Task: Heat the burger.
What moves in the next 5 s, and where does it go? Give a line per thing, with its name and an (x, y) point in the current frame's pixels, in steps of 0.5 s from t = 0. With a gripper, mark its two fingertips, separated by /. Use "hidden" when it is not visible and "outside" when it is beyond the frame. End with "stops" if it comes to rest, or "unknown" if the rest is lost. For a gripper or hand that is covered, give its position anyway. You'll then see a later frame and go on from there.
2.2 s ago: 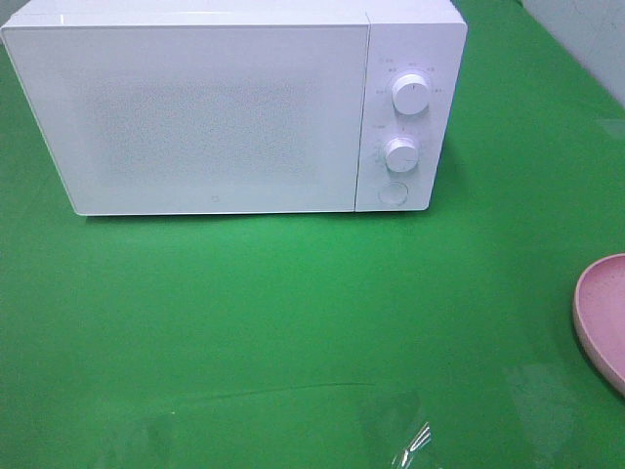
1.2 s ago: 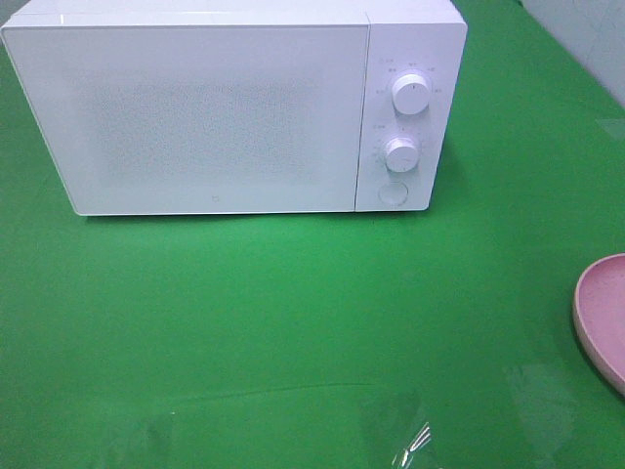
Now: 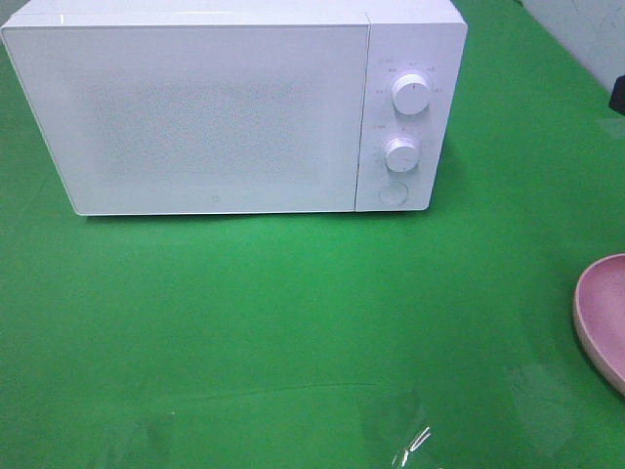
black robot gripper: (612, 100)/(619, 86) (561, 102)/(568, 88) (512, 137)/(528, 135) (464, 172)/(487, 181) (427, 181)/(448, 191) (398, 177)/(417, 186) (394, 154)/(414, 160) (394, 151)/(411, 170) (399, 184)/(408, 197) (403, 217)/(406, 225) (400, 193)/(402, 201)

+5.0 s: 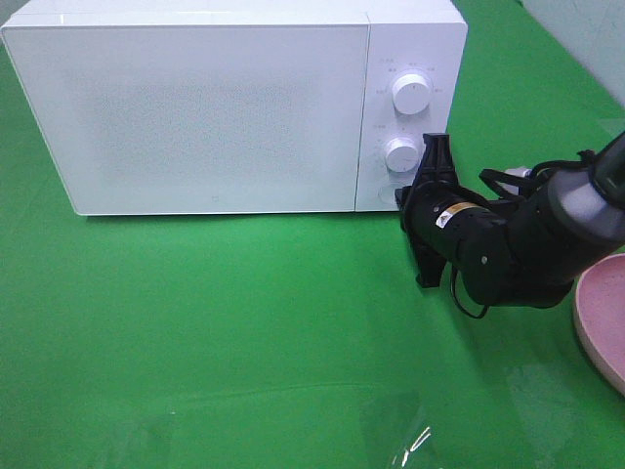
white microwave door: (197, 119) (197, 119) (197, 119) (193, 140) (143, 198) (96, 227) stops
black robot gripper: (400, 193)/(402, 201) (393, 191)/(394, 199) (392, 189)/(394, 196) (388, 189)/(390, 195) (388, 189)/(390, 195) (388, 189)/(390, 195) (390, 187)/(392, 194) (396, 204)/(399, 210) (400, 194)/(404, 201) (408, 240)/(416, 246) (443, 303)/(457, 306)

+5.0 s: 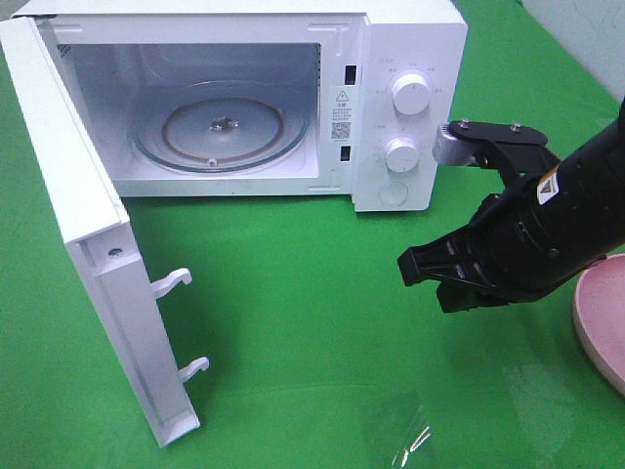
pink plate: (623, 327) (623, 327) (623, 327) (623, 327) (623, 327) (623, 327) (623, 326) (623, 320) (623, 309) stops
black robot gripper: (443, 303)/(457, 306) (447, 289)/(461, 291) (518, 295)/(557, 285) (528, 320)/(583, 306) (539, 344)/(610, 327) (557, 346)/(610, 328) (575, 349)/(610, 330) (591, 347)/(614, 329) (600, 340)/(620, 322) stops

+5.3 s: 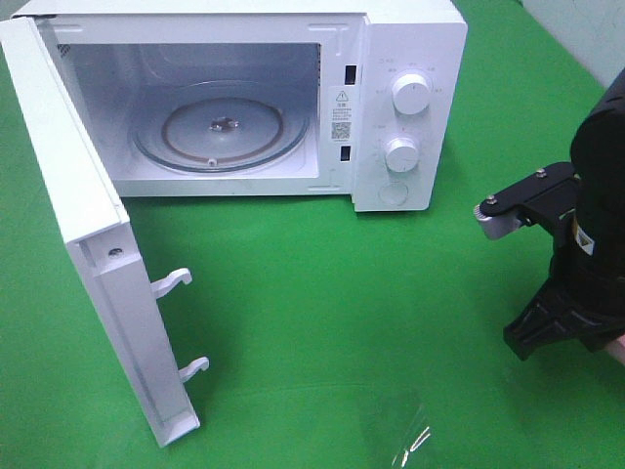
pink plate: (623, 305) (623, 295) (623, 305) (623, 308) (617, 297) (608, 286) (583, 273) (532, 258) (481, 238) (442, 245) (414, 261)
burger: hidden hidden hidden hidden hidden hidden (595, 218) (534, 201) (473, 176) (425, 183) (386, 201)
black robot gripper: (603, 346)/(621, 328) (623, 348)/(623, 330) (623, 367)/(623, 348) (623, 373)/(623, 353) (617, 362)/(617, 341) (608, 351)/(610, 329) (591, 337)/(593, 316) (559, 320)/(560, 299) (525, 301)/(526, 280) (501, 309)/(504, 288) (487, 322)/(493, 302)

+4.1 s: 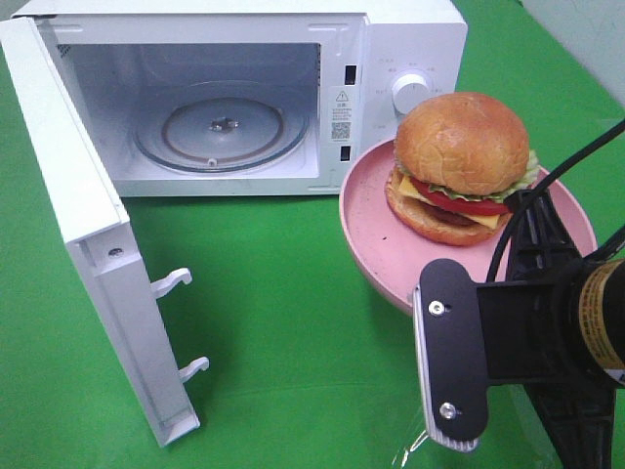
pink plate: (468, 232) (433, 250) (414, 263) (414, 269) (404, 275) (368, 251) (323, 231) (280, 217) (252, 210) (226, 202) (209, 178)
burger: (460, 168) (412, 188) (386, 203) (385, 212) (371, 219) (340, 199) (304, 183) (268, 167) (243, 156) (218, 151) (200, 131)
black robot gripper: (516, 297)/(518, 276) (495, 314)/(500, 293) (490, 321)/(496, 301) (501, 319)/(509, 299) (493, 325)/(502, 305) (450, 293)/(458, 274) (393, 268)/(400, 249) (342, 249)/(349, 232) (310, 238)/(316, 221) (277, 227)/(283, 211) (253, 203)/(258, 187)

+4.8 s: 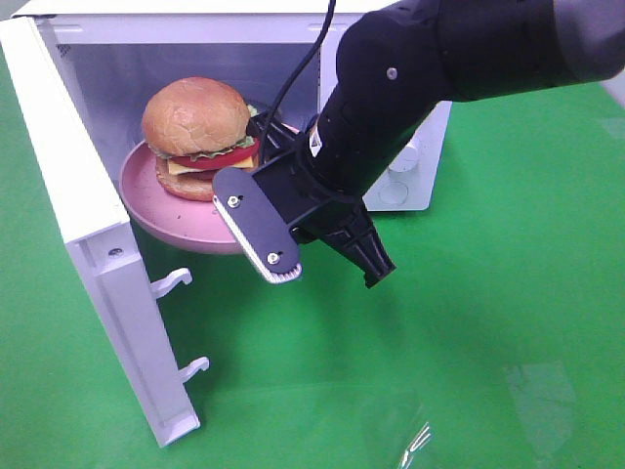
pink plate: (209, 188) (209, 168) (210, 148) (210, 128) (217, 124) (222, 120) (217, 120) (212, 120) (211, 122) stops
burger: (201, 139) (199, 121) (197, 104) (195, 86) (206, 84) (213, 82) (208, 83) (204, 83) (203, 85) (204, 87) (205, 90)
black robot gripper: (256, 211)/(262, 194) (249, 193)/(254, 178) (243, 176)/(247, 161) (236, 158)/(239, 144) (238, 153)/(241, 139) (240, 149)/(242, 135) (236, 149)/(238, 135) (233, 149)/(235, 136) (230, 151)/(232, 134) (229, 153)/(231, 132) (227, 155)/(229, 130)

